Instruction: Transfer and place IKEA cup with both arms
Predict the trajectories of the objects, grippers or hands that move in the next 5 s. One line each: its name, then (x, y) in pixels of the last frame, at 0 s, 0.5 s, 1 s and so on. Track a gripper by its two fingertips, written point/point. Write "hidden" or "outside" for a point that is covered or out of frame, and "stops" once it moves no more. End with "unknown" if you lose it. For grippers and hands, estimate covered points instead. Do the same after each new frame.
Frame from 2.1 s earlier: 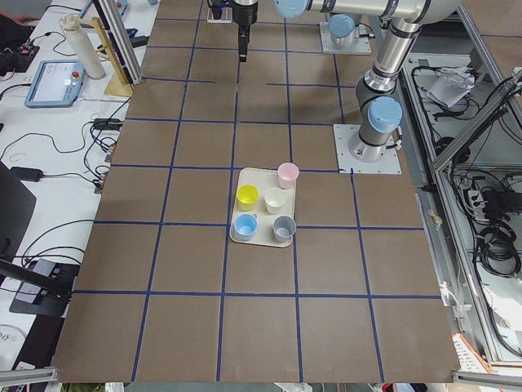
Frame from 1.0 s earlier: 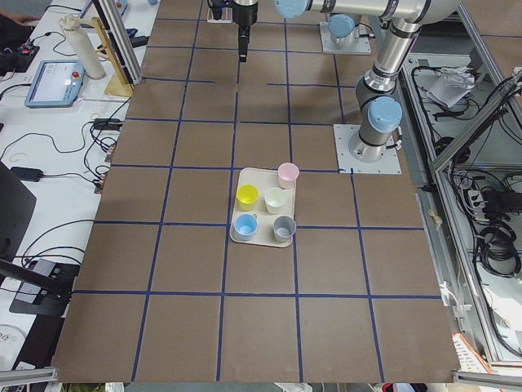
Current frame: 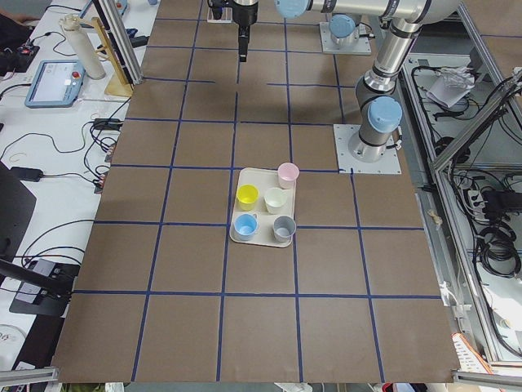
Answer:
robot's left gripper: (244, 62)/(245, 45) (257, 70)/(256, 50) (258, 71)/(251, 47) (257, 37)/(248, 15) (259, 10)/outside outside outside outside outside outside outside

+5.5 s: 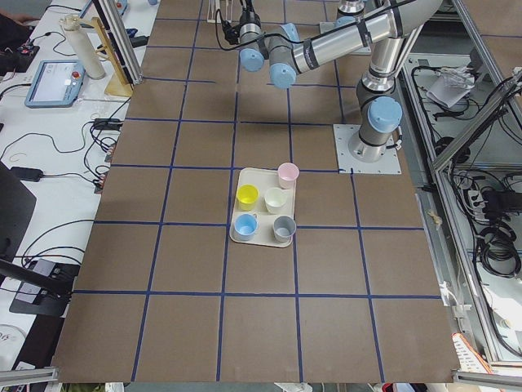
light blue cup: hidden hidden hidden (252, 108) (252, 128) (251, 148) (251, 165) (252, 167) (252, 169) stops
robot's left gripper: (247, 4)/(246, 3) (247, 42)/(247, 41) (251, 85)/(251, 84) (249, 117)/(249, 116) (251, 146)/(252, 145) (249, 160)/(250, 159) (246, 169)/(246, 169) (245, 176)/(245, 176) stops

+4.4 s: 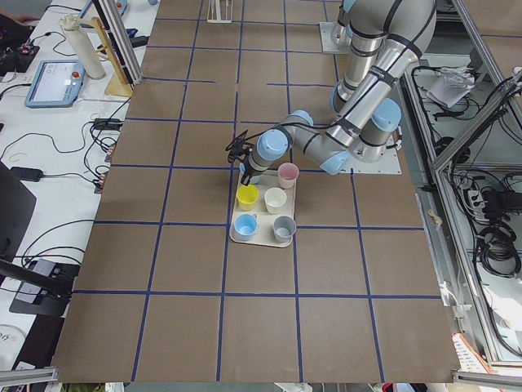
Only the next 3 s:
robot's left gripper: (245, 177)/(246, 176) (245, 177)/(246, 174) (240, 177)/(246, 160) (233, 139)/(239, 118) (240, 89)/(242, 70) (254, 54)/(255, 38) (252, 58)/(252, 41)

